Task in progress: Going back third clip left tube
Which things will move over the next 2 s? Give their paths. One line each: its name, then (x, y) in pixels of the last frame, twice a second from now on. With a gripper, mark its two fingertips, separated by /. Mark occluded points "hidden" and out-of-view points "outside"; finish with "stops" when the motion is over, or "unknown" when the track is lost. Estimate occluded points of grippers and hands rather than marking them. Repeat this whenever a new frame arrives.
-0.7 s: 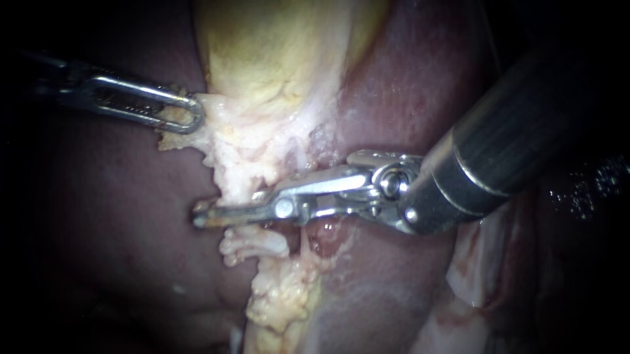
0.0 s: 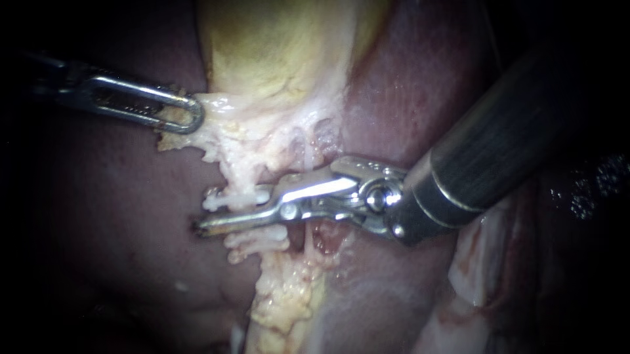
white surgical clip: (236, 200) (243, 186) stops
right gripper: (203, 207)/(195, 229) (231, 181)/(226, 229) (284, 176)/(282, 229) (336, 171)/(337, 230) (367, 168)/(370, 230)

